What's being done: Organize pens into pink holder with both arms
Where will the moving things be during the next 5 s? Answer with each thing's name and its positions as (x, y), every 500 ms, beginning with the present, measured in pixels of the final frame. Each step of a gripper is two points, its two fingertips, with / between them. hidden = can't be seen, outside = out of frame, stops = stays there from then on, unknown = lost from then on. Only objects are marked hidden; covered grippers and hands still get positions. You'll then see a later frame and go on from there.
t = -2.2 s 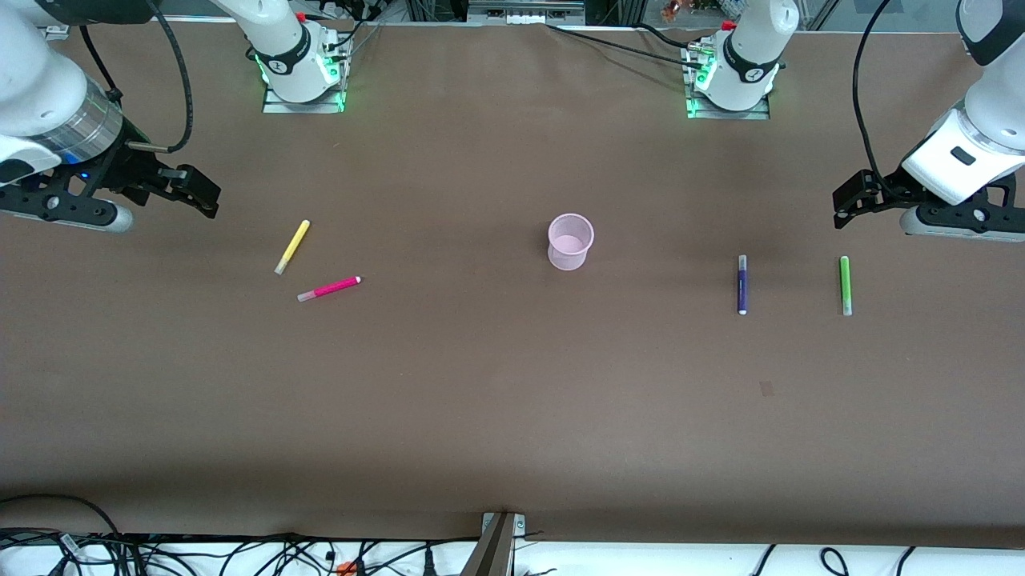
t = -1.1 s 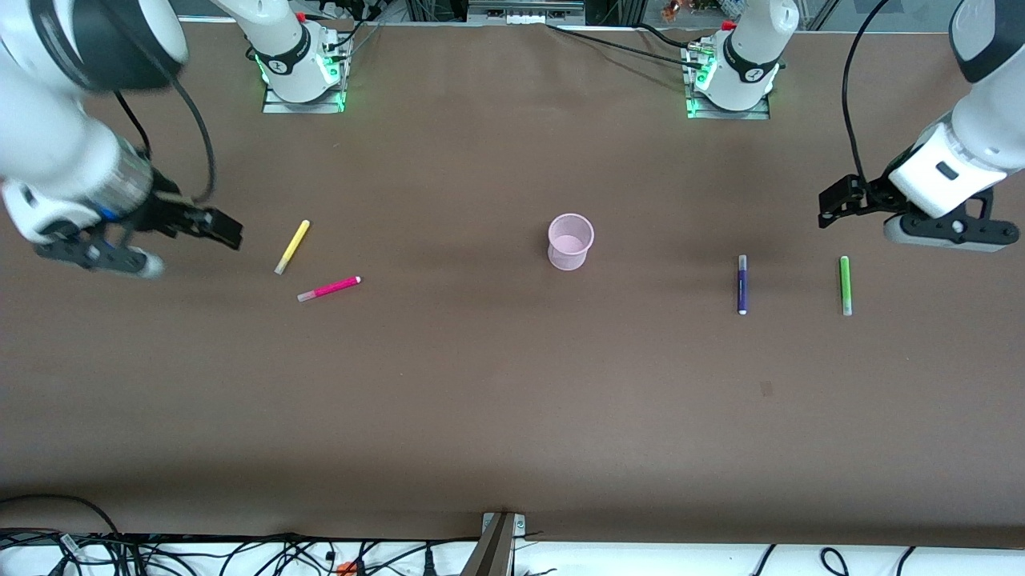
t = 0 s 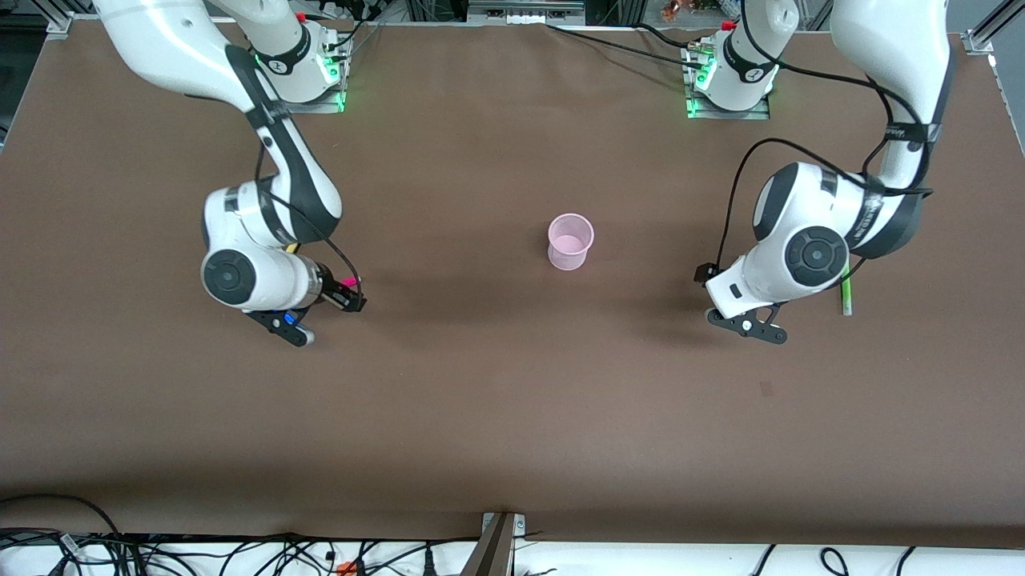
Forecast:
pink pen: (328, 290) (328, 290) (328, 290) (353, 294) (427, 262) (527, 220) (574, 204) (576, 221) (572, 232) stops
purple pen: hidden hidden (741, 285) (741, 285) (743, 285) (749, 284) (763, 273) (776, 263) (754, 257) (691, 264) (611, 270)
robot's left gripper: (706, 281)/(752, 295) (716, 287)/(757, 299) (725, 294)/(764, 304) (730, 302)/(759, 310) (734, 305)/(742, 307) (736, 306)/(744, 309) (753, 298)/(762, 300) (766, 293)/(775, 295) (745, 290)/(753, 295) (654, 256)/(658, 265) (591, 261)/(591, 272)
robot's right gripper: (320, 273)/(356, 296) (333, 270)/(363, 291) (343, 276)/(356, 286) (359, 272)/(365, 276) (439, 240)/(443, 246) (545, 196)/(549, 203) (596, 177)/(599, 184) (594, 190)/(601, 203) (544, 218)/(572, 243) (350, 262)/(386, 275) (184, 230)/(236, 231)

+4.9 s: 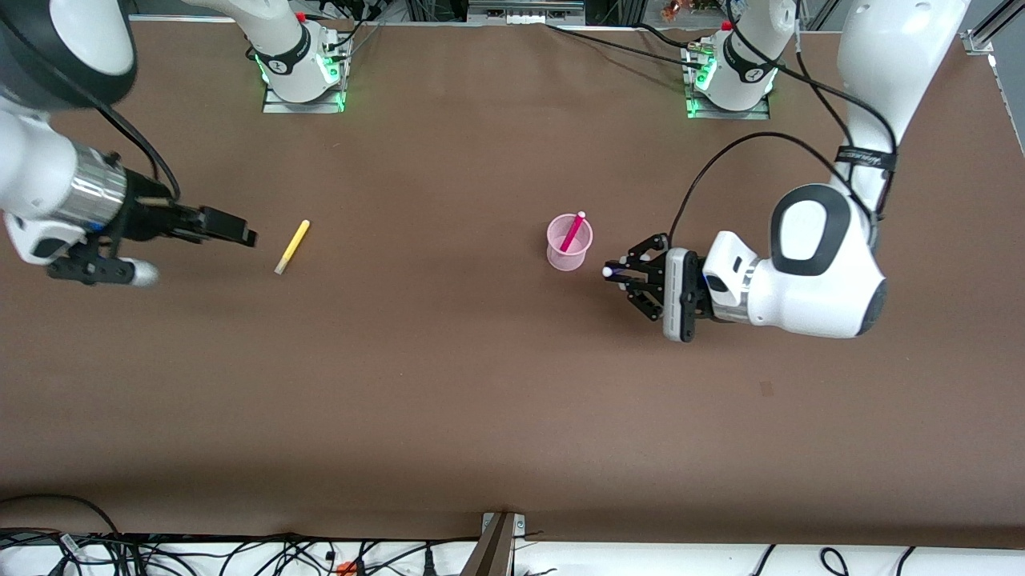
purple pen: (628, 277) (566, 247) (562, 227) (563, 229) (560, 236) stops
robot's left gripper: (607, 264)/(607, 274) (539, 237)/(539, 246) (545, 223)/(544, 232) (548, 222)/(547, 230) (561, 203)/(560, 235) (556, 184)/(567, 230) (623, 188)/(648, 232) (722, 227)/(763, 268) (813, 235)/(870, 269) (908, 208)/(974, 222) (935, 213)/(1004, 223)
robot's right gripper: (204, 237)/(253, 240) (158, 218)/(214, 216) (138, 171)/(197, 169) (127, 161)/(190, 161) (114, 167)/(180, 168) (120, 173)/(185, 174) (132, 179)/(196, 178) stops

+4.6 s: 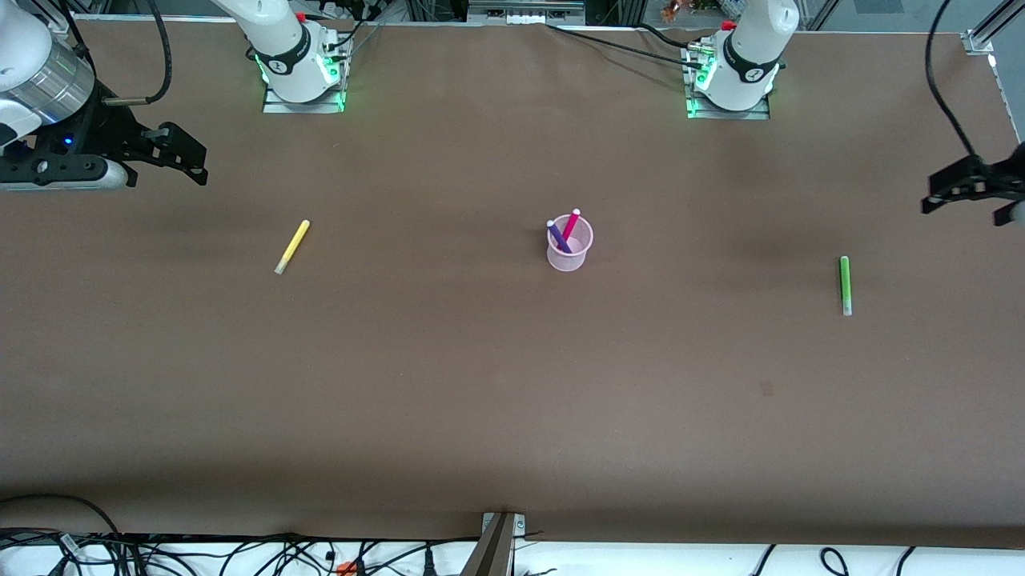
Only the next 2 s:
robot's left gripper: (925, 208)/(991, 220) (928, 208)/(997, 219) (910, 193)/(979, 204) stops

